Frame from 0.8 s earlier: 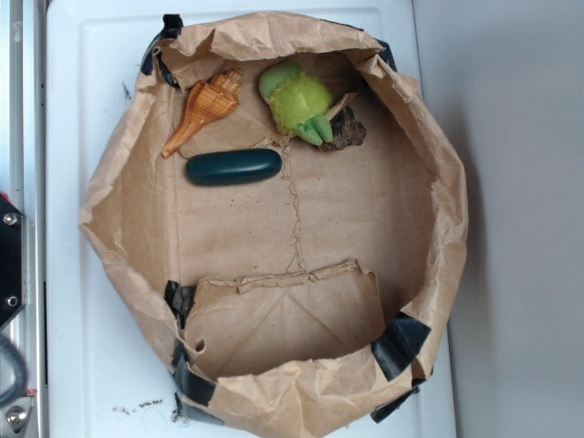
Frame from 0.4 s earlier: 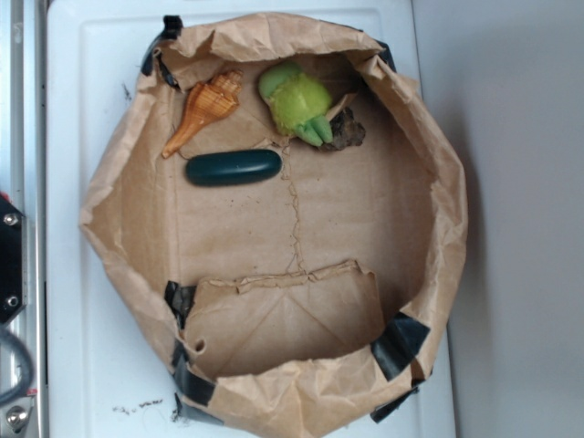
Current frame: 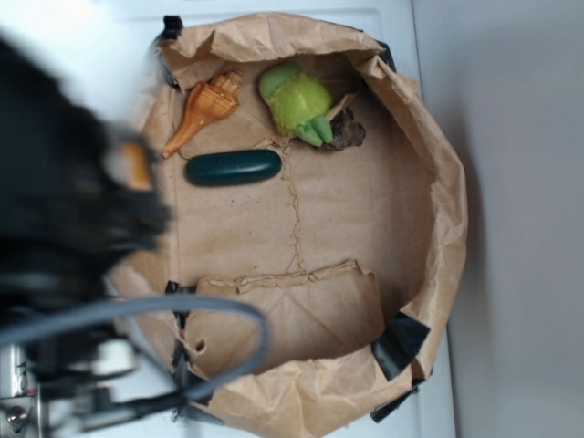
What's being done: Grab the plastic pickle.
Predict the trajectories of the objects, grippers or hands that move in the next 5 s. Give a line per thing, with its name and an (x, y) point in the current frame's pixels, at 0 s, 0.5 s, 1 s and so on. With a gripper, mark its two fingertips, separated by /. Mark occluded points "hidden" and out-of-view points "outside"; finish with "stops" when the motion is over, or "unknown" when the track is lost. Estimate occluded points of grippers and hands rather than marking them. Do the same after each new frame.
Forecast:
robot gripper: (96, 155)/(96, 287) (225, 140)/(225, 272) (255, 132)/(255, 254) (261, 127)/(261, 235) (265, 123)/(265, 224) (245, 121)/(247, 214) (228, 122)/(233, 202) (235, 135)/(240, 197) (243, 151)/(247, 194) (233, 155)/(237, 192) (218, 159)/(223, 197)

